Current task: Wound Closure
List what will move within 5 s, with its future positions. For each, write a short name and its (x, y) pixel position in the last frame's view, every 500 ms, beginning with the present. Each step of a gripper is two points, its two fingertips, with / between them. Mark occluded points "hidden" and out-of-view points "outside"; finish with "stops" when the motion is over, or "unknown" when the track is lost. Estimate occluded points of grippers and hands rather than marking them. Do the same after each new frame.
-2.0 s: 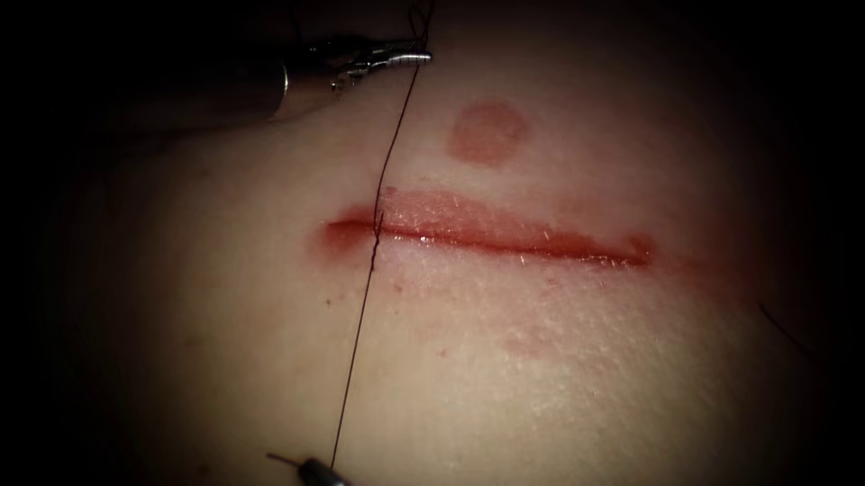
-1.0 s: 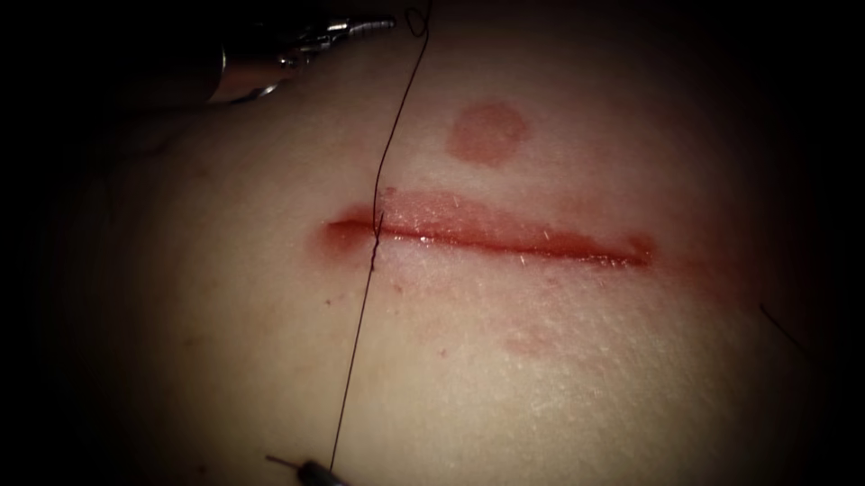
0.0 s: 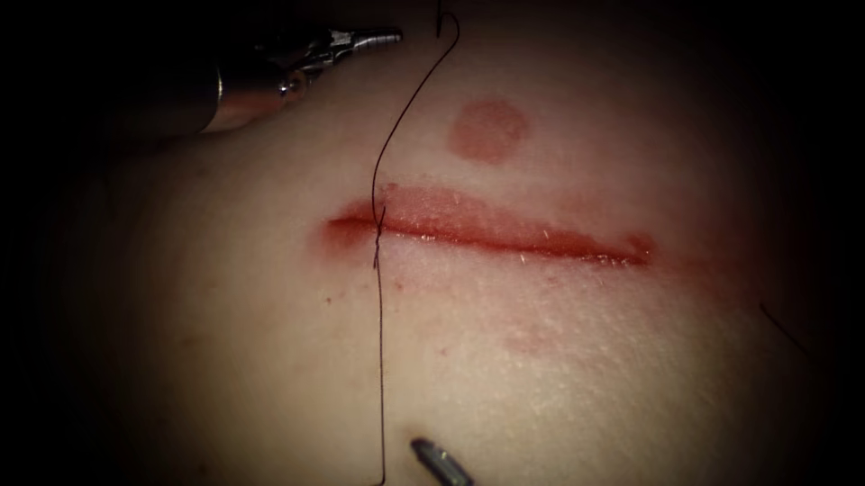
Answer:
left gripper: (400, 30)/(401, 38) (410, 31)/(419, 49) (454, 45)/(466, 64) (459, 48)/(471, 68) (453, 48)/(465, 70) (466, 53)/(478, 74) (473, 65)/(476, 73) (453, 54)/(454, 62) (435, 38)/(436, 46) (417, 22)/(417, 31) (407, 19)/(407, 27)
right gripper: (419, 439)/(412, 444) (473, 383)/(431, 446) (476, 325)/(429, 390) (455, 328)/(408, 391) (437, 346)/(391, 411) (426, 356)/(380, 421) (426, 355)/(381, 420) (423, 355)/(377, 420) (398, 316)/(359, 379) (372, 276)/(341, 339) (359, 226)/(333, 283)

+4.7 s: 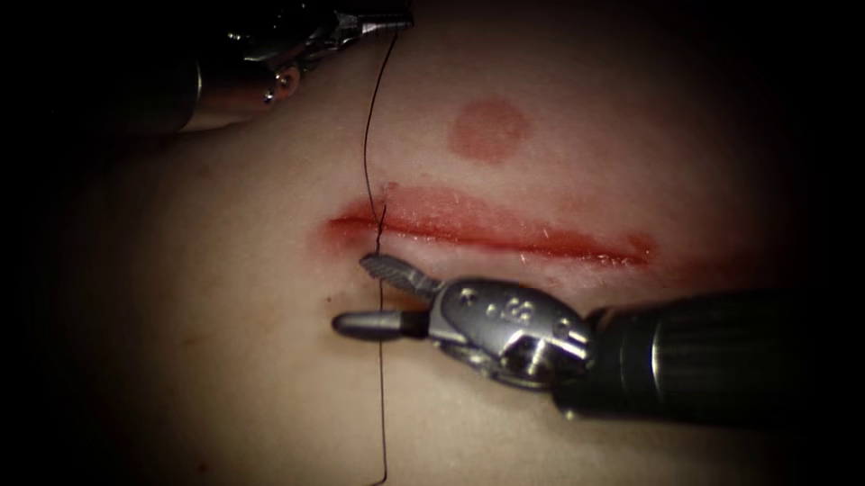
black suture thread: (380, 227) (381, 225) (381, 224) (382, 224) (382, 222) (379, 215) (380, 213) (382, 212) (387, 211) (393, 212) (397, 216)
left gripper: (409, 16)/(409, 24) (405, 21)/(406, 30) (402, 28)/(403, 37) (388, 59)/(390, 69) (363, 112)/(364, 123) (335, 191)/(336, 203) (326, 191)/(327, 202) (325, 178)/(327, 188) (343, 191)/(345, 201) (357, 201)/(358, 212) (351, 143)/(358, 169)
right gripper: (362, 261)/(334, 323) (356, 204)/(333, 257) (348, 157)/(330, 201) (338, 148)/(323, 181) (334, 139)/(321, 163) (344, 137)/(331, 159) (368, 134)/(355, 156) (380, 140)/(369, 164) (378, 130)/(364, 153) (366, 126)/(354, 149) (392, 132)/(368, 186)

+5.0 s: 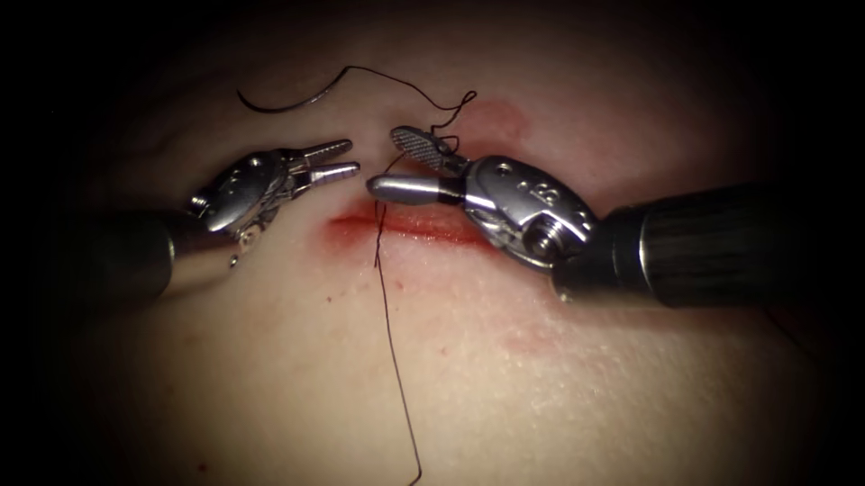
black suture thread: (397, 216) (398, 215) (399, 214) (400, 213) (398, 211) (393, 210) (385, 209) (377, 220) (370, 226) (353, 234) (320, 247)
curved suture needle: (289, 101) hidden hidden hidden hidden (289, 101) (289, 101) hidden hidden hidden (277, 128)
left gripper: (351, 143)/(358, 169) (396, 123)/(400, 155) (440, 104)/(441, 141) (471, 79)/(472, 120) (475, 56)/(478, 98) (456, 50)/(458, 84) (419, 47)/(419, 63) (380, 82)/(380, 99) (338, 64)/(345, 117) (294, 65)/(304, 141) (249, 94)/(254, 171)
right gripper: (392, 132)/(368, 186) (419, 168)/(396, 223) (446, 204)/(425, 260) (459, 230)/(439, 286) (450, 239)/(430, 293) (430, 235)/(410, 289) (395, 217)/(376, 271) (273, 190)/(254, 234) (358, 217)/(343, 267) (412, 233)/(398, 286) (418, 231)/(403, 282)

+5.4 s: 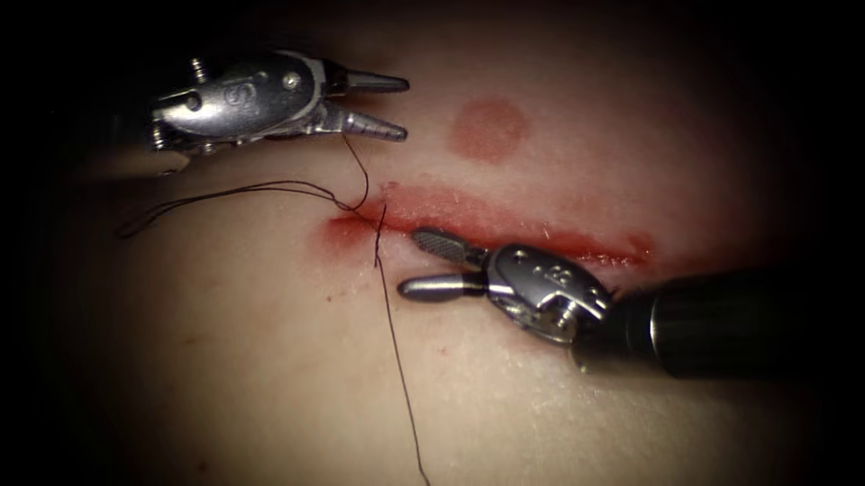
black suture thread: (320, 247) (320, 247) (320, 247) (320, 249) (320, 252) (324, 257) (329, 263) (334, 269) (334, 264) (335, 239) (359, 238)
curved suture needle: hidden hidden hidden (277, 128) (277, 128) (277, 128) (277, 128) (277, 128) (284, 125) (327, 96) (387, 30)
left gripper: (408, 84)/(406, 135) (376, 138)/(366, 173) (374, 132)/(364, 165) (380, 151)/(365, 186) (391, 166)/(375, 200) (393, 169)/(376, 202) (392, 170)/(375, 202) (391, 171)/(375, 201) (394, 151)/(385, 166) (409, 42)/(408, 51) outside
right gripper: (414, 235)/(399, 289) (422, 246)/(409, 299) (418, 247)/(404, 300) (420, 246)/(406, 299) (420, 244)/(406, 296) (421, 244)/(407, 297) (422, 246)/(408, 299) (423, 248)/(409, 301) (424, 248)/(410, 300) (407, 242)/(391, 294) (347, 228)/(327, 280)

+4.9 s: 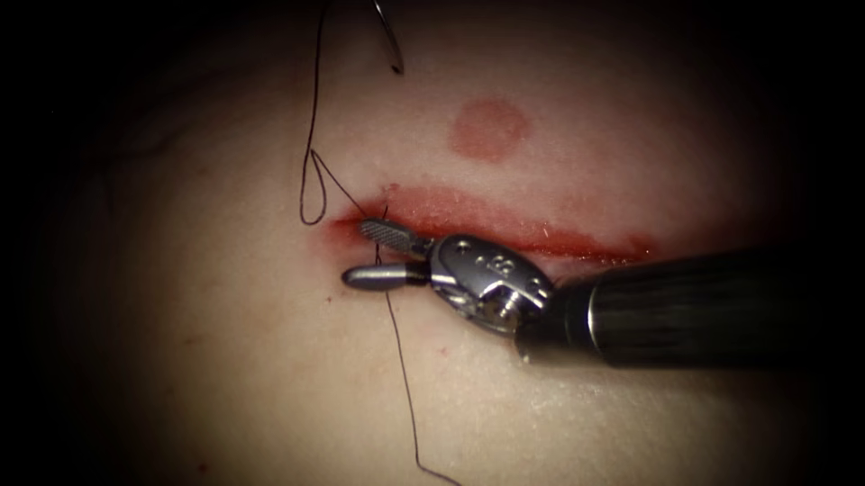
black suture thread: (359, 238) (358, 238) (351, 238) (347, 240) (344, 244) (342, 248) (351, 253) (352, 232) (359, 231) (369, 236) (362, 239)
curved suture needle: (387, 30) hidden (299, 31) (284, 61) (258, 112) (233, 162) (222, 228) (227, 144) (236, 134) (246, 153) (238, 189)
left gripper: outside outside outside outside outside (141, 119)/(143, 131) (185, 128)/(188, 141) (204, 53)/(207, 65) (235, 49)/(238, 60) (273, 69)/(276, 78) (228, 130)/(231, 140)
right gripper: (362, 225)/(342, 278) (284, 236)/(266, 286) (277, 201)/(259, 248) (288, 169)/(266, 213) (310, 140)/(284, 181) (333, 111)/(302, 149) (339, 93)/(305, 130) (313, 113)/(285, 159) (309, 139)/(301, 189) (311, 163)/(327, 219) (318, 134)/(323, 189)

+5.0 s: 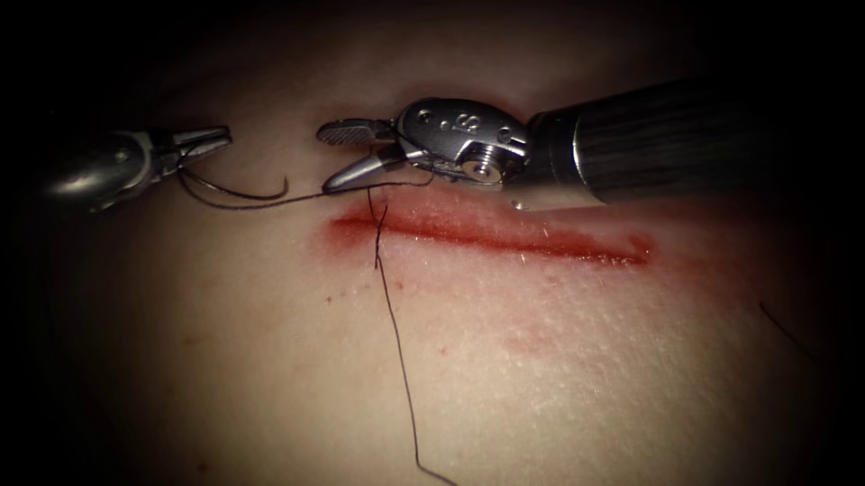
black suture thread: (362, 239) (366, 254) (368, 256) (369, 259) (369, 263) (361, 275) (357, 282) (357, 288) (355, 290) (353, 290) (348, 281)
curved suture needle: (238, 189) (264, 234) (278, 195) (293, 157) (306, 127) (315, 129) (315, 130) (313, 130) (310, 129) (305, 135) (290, 167)
left gripper: (228, 130)/(231, 140) (232, 213)/(234, 224) (245, 174)/(246, 183) (258, 134)/(259, 142) (268, 109)/(269, 116) (268, 136)/(270, 146) (265, 142)/(266, 151) (256, 145)/(257, 154) (250, 144)/(251, 153) (243, 152)/(244, 161) (226, 201)/(228, 210)
right gripper: (318, 134)/(323, 189) (328, 105)/(324, 154) (329, 169)/(343, 219) (329, 234)/(361, 284) (336, 290)/(383, 339) (360, 318)/(412, 358) (357, 348)/(411, 383) (366, 367)/(419, 396) (369, 376)/(416, 401) (372, 371)/(410, 393) (383, 323)/(404, 337)

